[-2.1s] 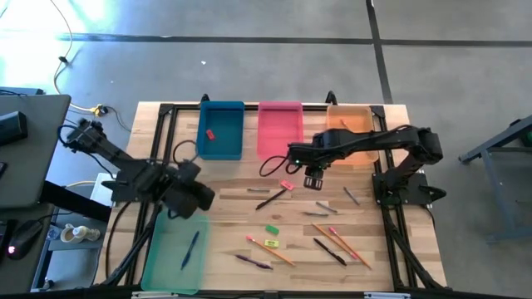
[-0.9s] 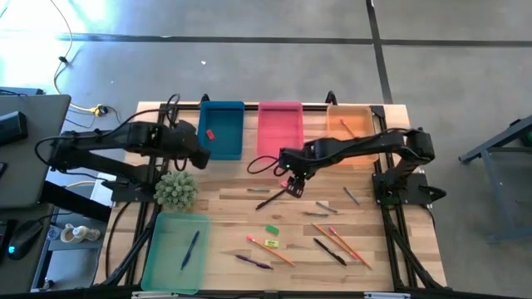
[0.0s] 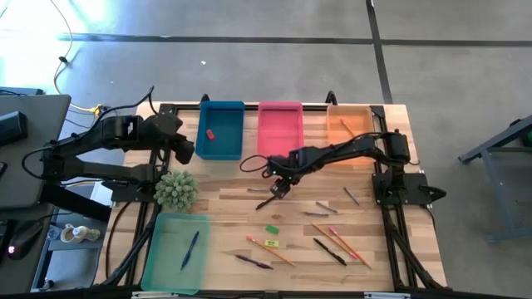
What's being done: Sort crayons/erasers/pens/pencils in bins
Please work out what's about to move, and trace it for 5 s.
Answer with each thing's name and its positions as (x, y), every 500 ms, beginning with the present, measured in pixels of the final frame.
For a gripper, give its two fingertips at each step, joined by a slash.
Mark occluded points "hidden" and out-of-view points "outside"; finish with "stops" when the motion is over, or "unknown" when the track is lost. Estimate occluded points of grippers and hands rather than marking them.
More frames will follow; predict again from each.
pink eraser: hidden hidden (287, 185) (285, 183) (282, 181) (280, 179) hidden (231, 125) (226, 125) (227, 136) (229, 145)
robot's left gripper: (187, 138)/(193, 143) (187, 138)/(193, 142) (187, 138)/(193, 142) (190, 145)/(194, 151) (185, 146)/(188, 153) (172, 146)/(177, 153) (168, 147)/(172, 155) (179, 134)/(183, 141) (183, 118)/(190, 125) (192, 121)/(198, 127) (202, 130)/(207, 137)
robot's right gripper: (281, 186)/(287, 180) (282, 187)/(288, 180) (287, 184)/(292, 178) (289, 184)/(292, 181) (286, 184)/(289, 182) (273, 182)/(276, 179) (241, 162)/(244, 160) (228, 123)/(231, 122) (223, 125)/(225, 122) (228, 139)/(230, 136) (230, 141)/(235, 135)

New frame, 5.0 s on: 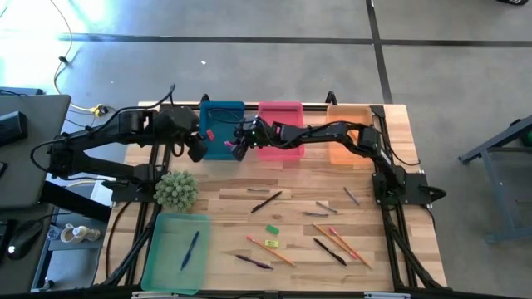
robot's left gripper: (201, 130)/(207, 137) (199, 138)/(204, 147) (212, 147)/(216, 159) (239, 161)/(240, 173) (253, 170)/(254, 182) (257, 179)/(257, 191) (257, 181)/(258, 191) (257, 184)/(258, 192) (258, 189)/(258, 190) (259, 189)/(259, 190) (276, 171)/(276, 171)
robot's right gripper: (230, 141)/(235, 135) (241, 127)/(247, 120) (260, 117)/(268, 111) (293, 112)/(300, 105) (305, 119)/(311, 110) (308, 115)/(315, 107) (311, 117)/(318, 108) (322, 115)/(330, 106) (340, 112)/(348, 104) (349, 117)/(357, 109) (352, 121)/(358, 112)

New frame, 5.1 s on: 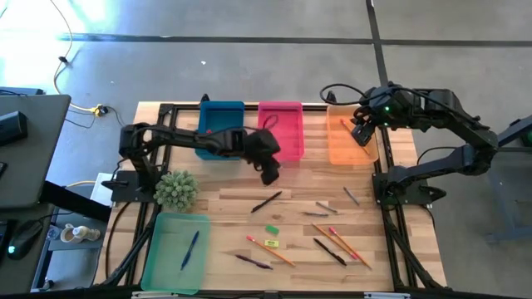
gray crayon: hidden hidden hidden (272, 137) (275, 143) (278, 149) (281, 153) stops
robot's left gripper: (279, 164)/(279, 164) (276, 123)/(276, 123) (274, 130)/(274, 130) (270, 136)/(271, 137) (267, 134)/(271, 138) (265, 129)/(269, 135) (248, 167)/(251, 173) (237, 206)/(237, 214) stops
robot's right gripper: (351, 121)/(358, 112) (351, 118)/(359, 112) (342, 122)/(351, 117) (325, 156)/(333, 150) (326, 182)/(333, 176) (329, 196)/(336, 189) (331, 215)/(337, 207) (333, 229)/(339, 221) (331, 229)/(338, 222) (332, 235)/(338, 227) (334, 233)/(336, 230)

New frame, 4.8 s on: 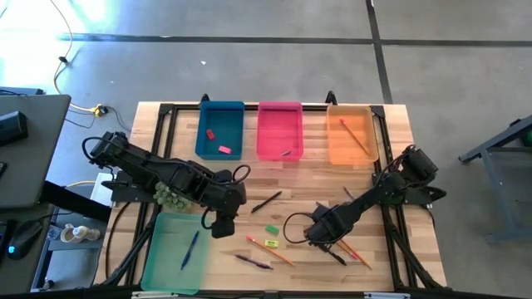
orange pencil with pink cap: (350, 248) (350, 247) (352, 241) (343, 221) (339, 188) (344, 148) (350, 130) (349, 129) (348, 133) (349, 139) (346, 142)
robot's left gripper: (236, 207)/(237, 215) (236, 207)/(237, 215) (231, 205)/(231, 214) (233, 202)/(233, 211) (240, 194)/(241, 202) (250, 179)/(253, 187) (251, 166)/(255, 172) (249, 147)/(255, 155) (246, 132)/(251, 140) stops
robot's right gripper: (333, 234)/(338, 228) (336, 231)/(336, 231) (338, 227)/(338, 227) (332, 207)/(332, 207) (331, 168)/(331, 168) (337, 127)/(337, 127) (345, 105)/(346, 104) (340, 108)/(341, 108) (338, 118)/(339, 118) (340, 123)/(341, 123) (338, 126)/(342, 123)

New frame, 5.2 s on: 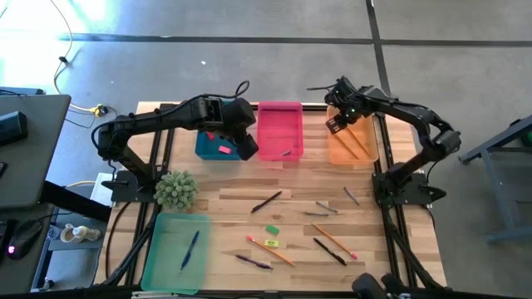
robot's left gripper: (247, 135)/(252, 143) (251, 154)/(258, 164) (259, 186)/(266, 195) (256, 196)/(264, 205) (257, 199)/(264, 208) (255, 201)/(262, 209) (257, 204)/(259, 207) (256, 208)/(257, 209) (253, 214)/(254, 215) (232, 230)/(233, 231) (204, 243)/(205, 243)
robot's right gripper: (339, 125)/(344, 121) (342, 118)/(348, 115) (346, 121)/(350, 117) (346, 121)/(350, 117) (346, 122)/(351, 118) (346, 122)/(351, 118) (348, 124)/(353, 120) (352, 126)/(357, 122) stops

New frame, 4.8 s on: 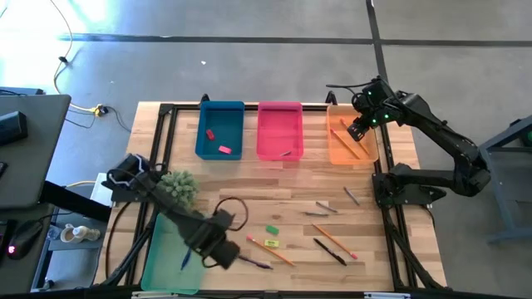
robot's left gripper: (215, 237)/(215, 238) (188, 251)/(189, 252) (177, 259)/(177, 259) (179, 258)/(180, 259) (177, 254)/(178, 255) (171, 249)/(177, 254) (178, 243)/(184, 249) (185, 236)/(190, 242) stops
robot's right gripper: (352, 126)/(357, 122) (345, 131)/(349, 127) (333, 147)/(336, 143) (329, 162)/(333, 157) (329, 179)/(332, 174) (326, 196)/(329, 190) (320, 208)/(321, 201) (313, 216)/(313, 209) (312, 217)/(312, 210) (312, 215)/(312, 212) (311, 215)/(311, 215)

